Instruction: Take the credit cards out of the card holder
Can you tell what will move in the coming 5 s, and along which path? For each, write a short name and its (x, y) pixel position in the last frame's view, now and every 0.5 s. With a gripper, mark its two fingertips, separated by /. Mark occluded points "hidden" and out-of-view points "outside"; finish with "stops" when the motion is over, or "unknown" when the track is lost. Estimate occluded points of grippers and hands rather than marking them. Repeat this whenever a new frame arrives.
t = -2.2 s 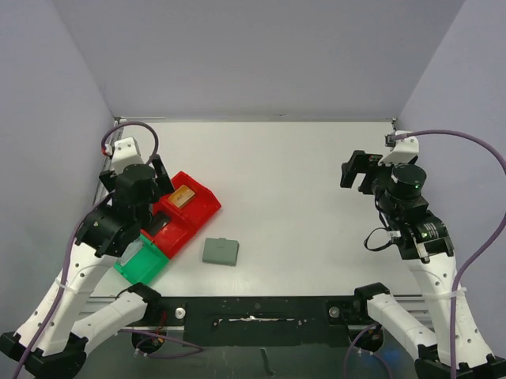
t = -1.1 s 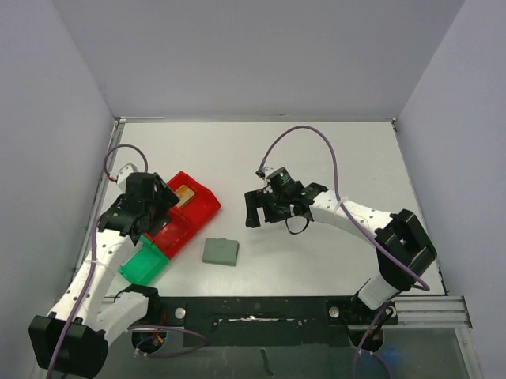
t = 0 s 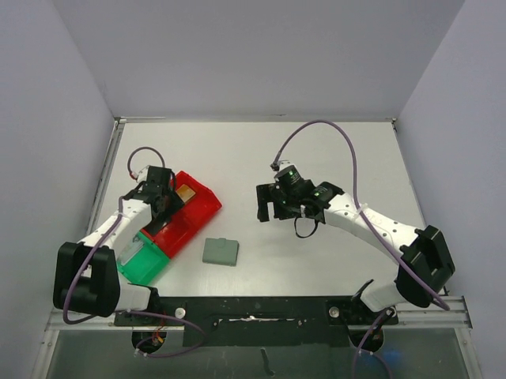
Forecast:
green and red bin tray: (168, 228) (187, 218) (207, 211) (228, 207) (249, 203) (255, 201) stops
grey-green card holder: (221, 252) (221, 252) (221, 252) (221, 252) (221, 252) (221, 252) (221, 252) (221, 252) (221, 252) (236, 252) (265, 251)
gold card: (183, 196) (213, 192) (238, 191) (260, 190) (282, 190) (289, 189) stops
black card: (157, 223) (182, 212) (204, 204) (225, 200) (246, 196) (253, 195) stops
silver card: (130, 251) (150, 229) (170, 215) (191, 208) (212, 201) (219, 198) stops
robot's left gripper: (173, 213)/(180, 207) (197, 207)/(203, 204) (235, 198)/(241, 196) (267, 194)/(274, 192) (271, 194)/(283, 190) (233, 189)/(250, 183) (189, 236)/(201, 226) (199, 254)/(209, 246) (208, 255)/(214, 250) (209, 255)/(218, 249) (212, 246)/(224, 238)
robot's right gripper: (259, 217)/(284, 213) (281, 210)/(307, 213) (315, 205)/(339, 217) (323, 207)/(347, 219) (319, 208)/(343, 219) (297, 208)/(316, 214) (247, 238)/(262, 238) (228, 238)/(241, 238) (228, 245)/(237, 244) (237, 242)/(238, 242) (280, 241)/(280, 241)

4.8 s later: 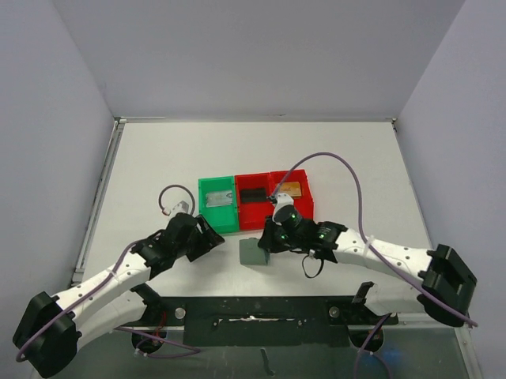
grey-green card holder: (255, 252) (277, 250) (268, 263) (269, 264) (269, 264) (269, 264) (270, 265) (271, 264) (274, 261) stops
robot's left gripper: (211, 248)/(223, 240) (211, 245)/(222, 236) (199, 245)/(210, 234) (208, 245)/(219, 236) (233, 247)/(246, 244) (252, 254)/(263, 254) (259, 262)/(264, 262) (260, 262)/(265, 262) (266, 252)/(279, 254) (265, 256)/(276, 258) (265, 253)/(272, 254)
robot's right gripper: (260, 244)/(260, 244) (275, 248)/(276, 247) (256, 270)/(257, 270) (250, 271)/(266, 260) (290, 259)/(306, 263) (285, 254)/(295, 261) (280, 252)/(287, 257) (283, 256)/(283, 256) (286, 250)/(286, 250) stops

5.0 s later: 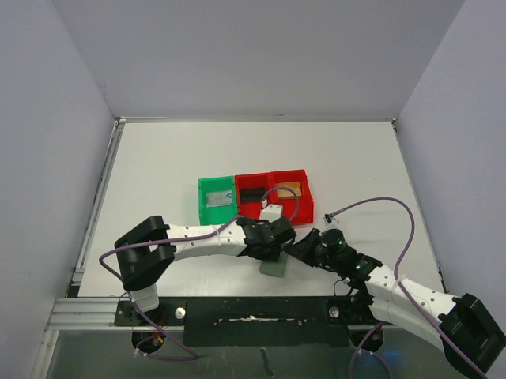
grey-green card holder: (274, 260) (274, 260) (275, 261) (276, 261) (274, 262) (268, 258) (272, 257) (275, 258) (271, 259) (263, 262) (261, 264)
robot's left gripper: (266, 254)/(273, 255) (255, 251)/(261, 251) (255, 254)/(262, 255) (259, 253)/(262, 253) (259, 253)/(259, 253) (257, 249)/(257, 249) (265, 248)/(265, 248) (270, 246)/(270, 246) (240, 259)/(240, 259) (231, 268)/(231, 268) (228, 266)/(228, 266)
robot's right gripper: (287, 251)/(287, 251) (288, 252)/(288, 252) (288, 253)/(288, 253) (288, 253)/(288, 253) (284, 252)/(289, 255) (278, 251)/(288, 256) (281, 236)/(294, 241) (287, 234)/(308, 243) (285, 231)/(305, 242) (267, 245)/(286, 252) (248, 255)/(262, 258)

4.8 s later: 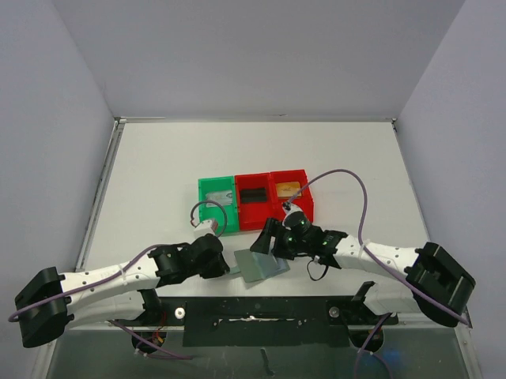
robot's left gripper: (229, 269)/(229, 269) (227, 266)/(227, 266) (220, 264)/(228, 261) (223, 267)/(238, 259) (235, 267)/(244, 262) (237, 265)/(238, 265) (239, 264)/(239, 264) (241, 267)/(241, 267) stops
robot's right gripper: (252, 249)/(267, 253) (237, 256)/(250, 259) (247, 258)/(251, 260) (249, 258)/(252, 259) (251, 255)/(253, 257) (255, 244)/(262, 247) (272, 252)/(280, 256) (274, 256)/(282, 260) (274, 257)/(281, 260) (268, 256)/(274, 258) (270, 255)/(278, 258)

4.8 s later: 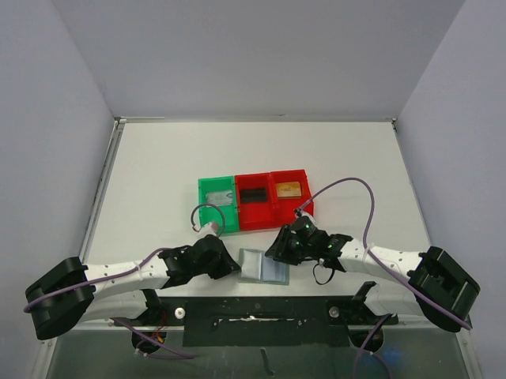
robot's right gripper: (267, 255)/(273, 258) (273, 253)/(280, 257) (271, 259)/(279, 262) (271, 260)/(281, 263) (271, 259)/(282, 262) (269, 262)/(281, 264) (270, 263)/(283, 265) (270, 264)/(282, 266) (268, 264)/(277, 265) (262, 262)/(270, 263) (240, 254)/(249, 255)

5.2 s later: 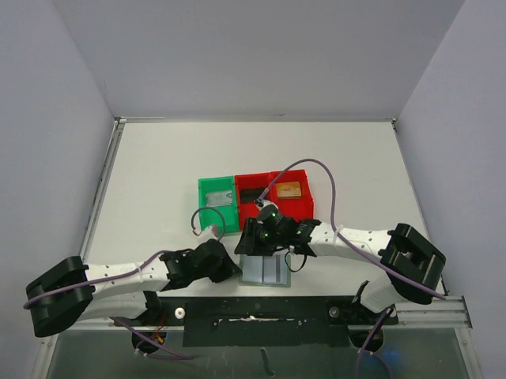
robot's left gripper: (241, 272)/(242, 272) (237, 271)/(248, 266) (238, 273)/(248, 269) (243, 272)/(244, 272) (243, 272)/(243, 272) (243, 272)/(243, 272) (243, 273)/(243, 273) (241, 273)/(245, 272) (237, 272)/(246, 269) (238, 269)/(248, 266) (249, 265)/(255, 263)
robot's right gripper: (237, 252)/(246, 253) (262, 248)/(275, 251) (275, 262)/(288, 265) (272, 264)/(282, 266) (272, 265)/(277, 265) (269, 261)/(273, 261) (259, 259)/(266, 260) (244, 256)/(253, 256) (255, 252)/(263, 254) (261, 260)/(268, 262) (263, 262)/(267, 263)

